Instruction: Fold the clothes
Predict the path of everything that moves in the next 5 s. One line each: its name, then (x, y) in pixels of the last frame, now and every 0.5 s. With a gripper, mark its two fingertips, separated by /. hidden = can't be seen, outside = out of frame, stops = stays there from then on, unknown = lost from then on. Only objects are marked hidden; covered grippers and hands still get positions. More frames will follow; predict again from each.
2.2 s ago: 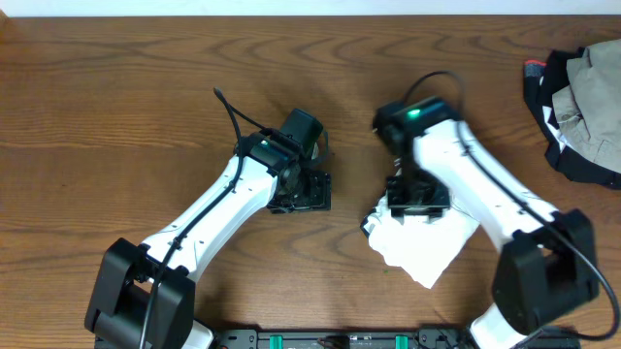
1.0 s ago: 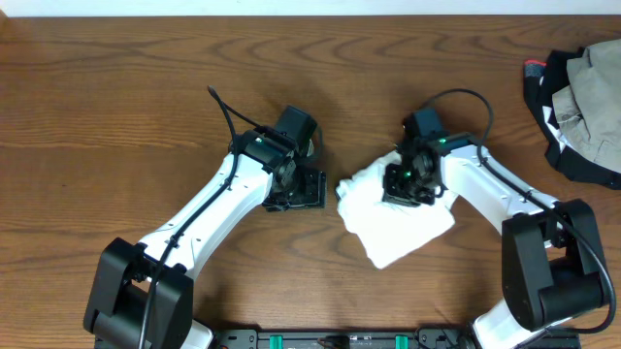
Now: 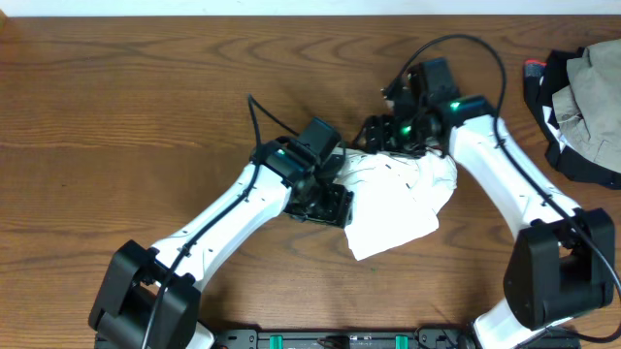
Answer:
white garment with black stripes: (393, 199) (395, 198) (393, 195) (392, 192) (390, 189) (408, 179) (419, 173) (419, 173) (419, 173) (420, 172) (424, 168)
robot's left gripper: (324, 215)/(352, 221) (337, 203)/(361, 210) (322, 185)/(345, 188) (316, 178)/(339, 180) (316, 178)/(339, 180) (310, 175)/(334, 176) (334, 169)/(357, 171) (317, 163)/(342, 160) (269, 168)/(293, 158) stops
robot's right gripper: (358, 143)/(386, 147) (391, 176)/(404, 178) (373, 222)/(373, 222) (375, 240)/(375, 240) (401, 237)/(401, 237) (456, 200)/(457, 201) (464, 143)/(468, 145) (398, 179)/(420, 188) (366, 206)/(397, 215) (378, 214)/(380, 214) (398, 197)/(398, 197)

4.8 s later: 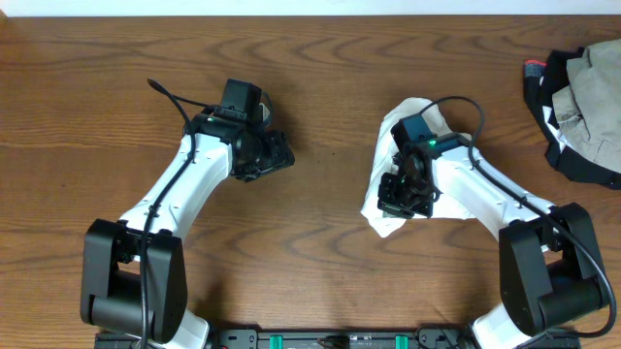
white garment with black stripes: (420, 172) (430, 163) (446, 166) (457, 164) (460, 162) (463, 162) (468, 163) stops
robot's right gripper: (388, 214)/(388, 214) (410, 168)/(410, 168) (466, 179)/(466, 179) (487, 161)/(487, 161) (499, 152)/(502, 153) (521, 172)/(523, 173) (508, 174)/(539, 191) (530, 146)/(570, 166) (442, 110)/(488, 110) (417, 138)/(458, 130) (429, 141)/(464, 135)

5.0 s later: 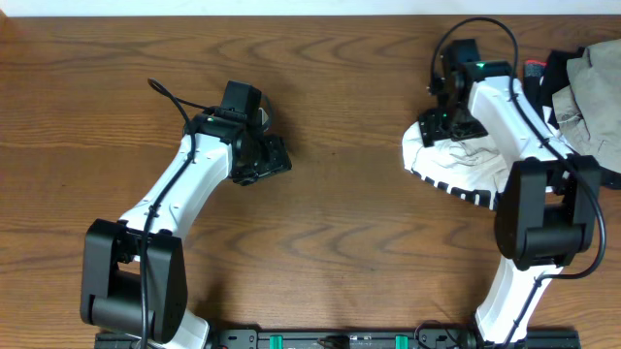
white garment with black stripes: (470, 163) (470, 163) (470, 163) (475, 152) (487, 154) (487, 154) (487, 154) (487, 154) (504, 165) stops
robot's left gripper: (266, 173)/(290, 165) (266, 173)/(290, 165) (266, 173)/(290, 165) (264, 172)/(288, 165) (263, 173)/(288, 165) (263, 173)/(288, 165) (263, 174)/(287, 166) (262, 175)/(287, 168) (262, 175)/(287, 168) (265, 176)/(290, 168) (282, 179)/(306, 173)
robot's right gripper: (429, 141)/(464, 135) (456, 137)/(458, 137) (459, 132)/(459, 132) (479, 106)/(479, 106) (512, 133)/(523, 134) (514, 111)/(554, 122) (485, 140)/(485, 140) (497, 144)/(497, 144) (518, 173)/(518, 173) (523, 164)/(523, 164) (508, 178)/(508, 178)

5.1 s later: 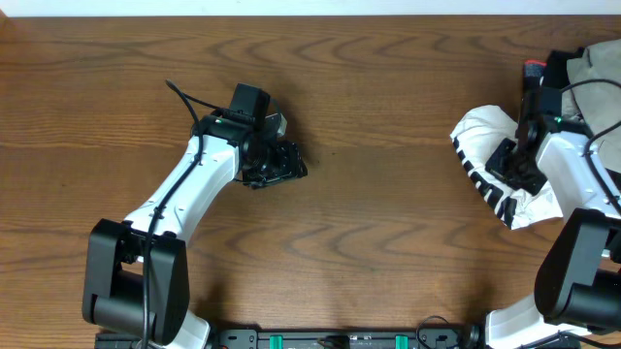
white garment with black stripes: (507, 168) (507, 168) (508, 169) (508, 169) (508, 169) (485, 162) (422, 164) (389, 170) stops
robot's left gripper: (282, 179)/(306, 173) (282, 178)/(306, 173) (282, 181)/(306, 175) (282, 181)/(306, 176) (282, 181)/(306, 176) (282, 180)/(306, 175) (282, 180)/(306, 175) (288, 174)/(312, 173) (325, 183)/(350, 188) (350, 197)/(376, 209) (368, 176)/(401, 204)
robot's right gripper: (506, 180)/(506, 180) (471, 185)/(471, 185) (392, 186)/(392, 186) (485, 149)/(488, 151) (535, 179)/(536, 180) (497, 187)/(497, 187) (384, 176)/(384, 176) (369, 184)/(386, 191) (384, 154)/(425, 165) (418, 144)/(456, 159) (415, 147)/(452, 161)

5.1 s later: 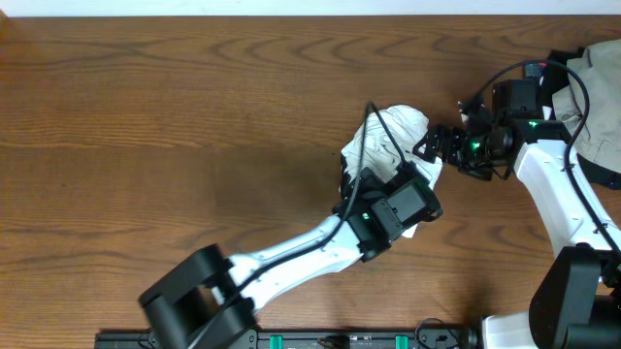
white garment with black stripes: (391, 170) (391, 170) (391, 170) (391, 170) (391, 170) (389, 170) (381, 170) (376, 172) (375, 174) (375, 177) (378, 180)
robot's left gripper: (368, 176)/(398, 204) (362, 180)/(388, 209) (366, 184)/(391, 212) (370, 195)/(379, 206) (375, 197)/(376, 198) (376, 191)/(377, 192) (375, 203)/(376, 204) (384, 213)/(385, 214) (394, 223)/(396, 225) (377, 220)/(407, 245) (345, 184)/(389, 211)
robot's right gripper: (415, 150)/(452, 163) (415, 150)/(452, 163) (415, 150)/(452, 163) (415, 160)/(449, 171) (419, 186)/(435, 191) (423, 184)/(431, 187) (408, 178)/(414, 181) (403, 174)/(408, 177) (403, 175)/(408, 178) (403, 178)/(410, 182) (399, 165)/(423, 178)

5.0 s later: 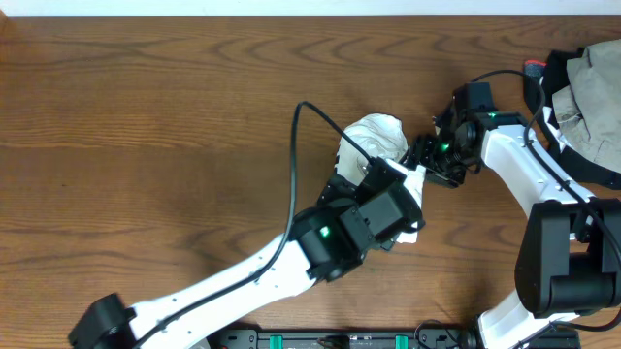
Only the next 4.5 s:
white garment with black stripes: (378, 180) (380, 181) (381, 182) (381, 182) (388, 186) (397, 191) (414, 210) stops
robot's left gripper: (345, 184)/(389, 211) (323, 181)/(367, 201) (312, 181)/(356, 199) stops
robot's right gripper: (399, 165)/(423, 178) (362, 158)/(383, 166) (366, 161)/(383, 169) (364, 168)/(373, 172) (376, 176)/(376, 176) (399, 174)/(399, 174) (423, 188)/(426, 188) (432, 208)/(435, 209) (422, 203)/(457, 208) (413, 197)/(444, 208)

